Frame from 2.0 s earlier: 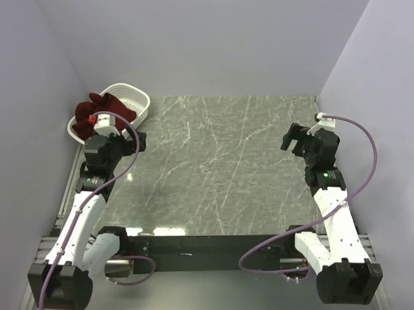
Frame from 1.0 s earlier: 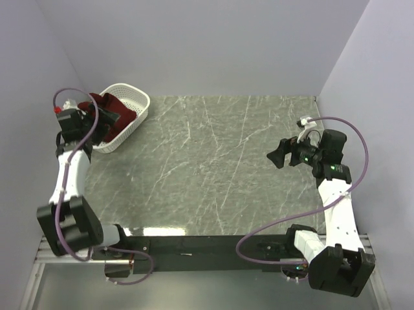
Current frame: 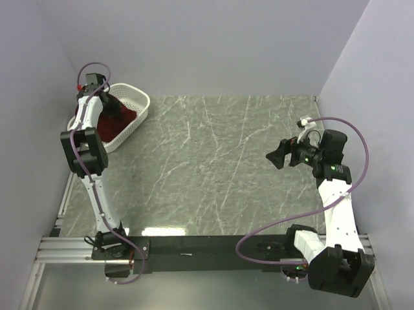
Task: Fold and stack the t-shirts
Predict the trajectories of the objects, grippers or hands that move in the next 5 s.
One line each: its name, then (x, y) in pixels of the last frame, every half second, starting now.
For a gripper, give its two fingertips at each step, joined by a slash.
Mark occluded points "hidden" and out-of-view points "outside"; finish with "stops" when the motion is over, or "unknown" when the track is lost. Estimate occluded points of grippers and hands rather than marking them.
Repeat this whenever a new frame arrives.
dark red t-shirt: (105, 118) (118, 107) (159, 67) (194, 98) (219, 138) (206, 161) (207, 166) stops
robot's left gripper: (119, 113)/(120, 112) (118, 71)/(118, 71) outside (201, 34)/(201, 34) (212, 92)/(213, 92) (180, 126)/(201, 126) (209, 144)/(229, 154) (195, 142)/(217, 151) (164, 153)/(185, 152) (142, 158)/(159, 148) (140, 165)/(156, 156)
robot's right gripper: (267, 155)/(283, 148) (268, 154)/(283, 148) (268, 154)/(284, 147) (272, 153)/(289, 146) (275, 152)/(293, 146) (274, 156)/(290, 148) (269, 162)/(283, 153) (269, 163)/(283, 153) (243, 164)/(252, 148) (199, 150)/(202, 134) (199, 150)/(201, 136)

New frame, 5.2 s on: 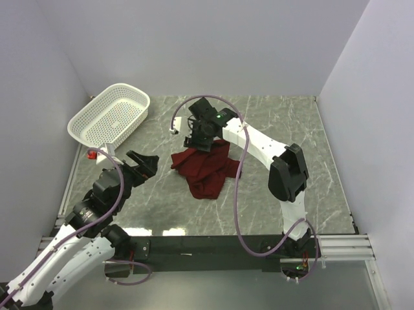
dark red t-shirt: (208, 167) (208, 167) (208, 167) (208, 167) (208, 167) (208, 167) (208, 157) (209, 139) (210, 139) (233, 139) (279, 137)
robot's left gripper: (140, 166)/(157, 156) (141, 166)/(159, 157) (142, 166)/(159, 157) (142, 166)/(159, 157) (171, 151)/(188, 155) (200, 143)/(207, 151) (201, 145)/(201, 145) (207, 111)/(207, 111) (211, 117)/(211, 117) (192, 119)/(192, 119) (204, 128)/(211, 135)
robot's right gripper: (200, 149)/(201, 136) (201, 150)/(201, 145) (197, 153)/(198, 144) (195, 152)/(196, 144) (208, 139)/(211, 131) (228, 143)/(231, 136) (228, 144)/(231, 137) (217, 153)/(222, 150) (208, 139)/(209, 139) (254, 116)/(254, 116) (294, 70)/(294, 70)

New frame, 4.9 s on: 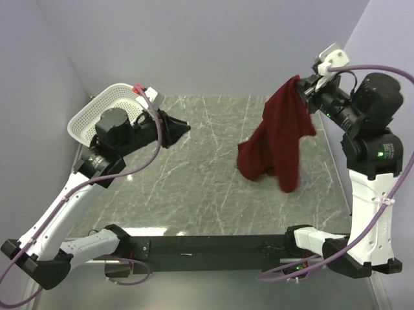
dark red t-shirt: (279, 136) (278, 139) (239, 145) (242, 141) (244, 128) (238, 139) (232, 151) (215, 167) (215, 164) stops
robot's left gripper: (187, 123)/(191, 126) (226, 135)/(234, 142) (216, 149)/(226, 157) (227, 153)/(227, 153) (188, 126)/(188, 126) (137, 99)/(137, 99) (137, 100)/(137, 100) (165, 130)/(165, 130) (162, 122)/(175, 119) (157, 146)/(171, 143) (148, 177)/(162, 166)
robot's right gripper: (293, 80)/(293, 80) (284, 84)/(284, 84) (241, 90)/(241, 90) (250, 88)/(250, 88) (288, 79)/(288, 79) (308, 77)/(308, 77) (313, 87)/(313, 87) (260, 111)/(260, 111) (255, 101)/(267, 95) (259, 181)/(260, 168) (251, 218)/(245, 206)

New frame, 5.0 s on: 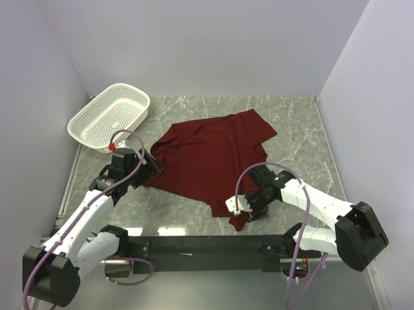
dark red t-shirt: (215, 163) (215, 163) (224, 169) (231, 174) (234, 175) (237, 175) (237, 175) (237, 175) (237, 175) (231, 171) (223, 168)
robot's left gripper: (147, 177)/(161, 167) (145, 179)/(159, 168) (147, 181)/(161, 170) (156, 193)/(170, 182) (179, 146)/(193, 147) (194, 148)/(200, 151) (191, 152)/(197, 156) (190, 154)/(192, 156) (190, 147)/(190, 147) (174, 111)/(174, 111) (168, 107)/(179, 109)
robot's right gripper: (251, 219)/(245, 207) (247, 214)/(247, 214) (283, 208)/(283, 208) (303, 216)/(300, 210) (274, 190)/(276, 176) (265, 178)/(273, 167) (266, 176)/(273, 166) (265, 175)/(273, 166) (265, 175)/(273, 166) (266, 175)/(273, 166) (270, 164)/(280, 158)

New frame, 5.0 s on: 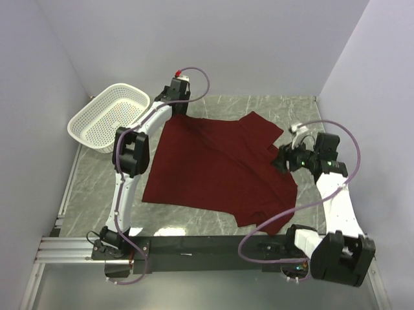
robot's left gripper: (168, 107)/(180, 109) (155, 114)/(174, 113) (148, 151)/(167, 146) (152, 156)/(169, 151) (156, 163)/(173, 158) (163, 143)/(180, 139) (170, 134)/(186, 131) (170, 134)/(185, 131) (167, 133)/(183, 130) (167, 138)/(182, 135) (166, 138)/(182, 135)
robot's right gripper: (271, 162)/(282, 157) (277, 127)/(288, 128) (272, 131)/(282, 130) (277, 132)/(277, 132) (285, 115)/(286, 114) (283, 111)/(295, 109) (288, 113)/(297, 116) (281, 120)/(288, 123) (280, 126)/(280, 126) (285, 141)/(286, 141) (295, 128)/(301, 130)

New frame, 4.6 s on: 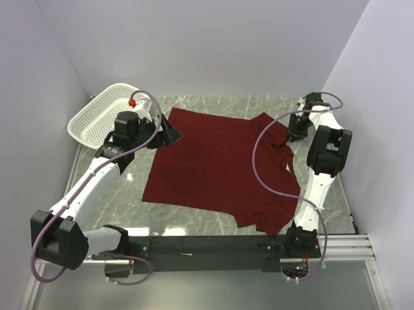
dark red t-shirt: (224, 167) (224, 167) (224, 167) (224, 167) (224, 167) (224, 167) (224, 167) (224, 167) (224, 167) (223, 167) (216, 154)
robot's left gripper: (166, 138)/(182, 135) (166, 138)/(182, 135) (167, 138)/(182, 135) (166, 138)/(182, 134) (167, 137)/(182, 134) (173, 115)/(187, 113) (163, 114)/(174, 111) (169, 111)/(178, 109) (174, 111)/(177, 110) (176, 111)/(177, 111) (161, 77)/(162, 77)
robot's right gripper: (286, 140)/(291, 141) (293, 128)/(299, 131) (290, 131)/(295, 133) (289, 132)/(291, 133) (290, 130)/(290, 130) (289, 126)/(289, 126) (288, 130)/(288, 130) (288, 128)/(288, 128) (288, 128)/(288, 128) (288, 130)/(288, 130) (290, 122)/(290, 122)

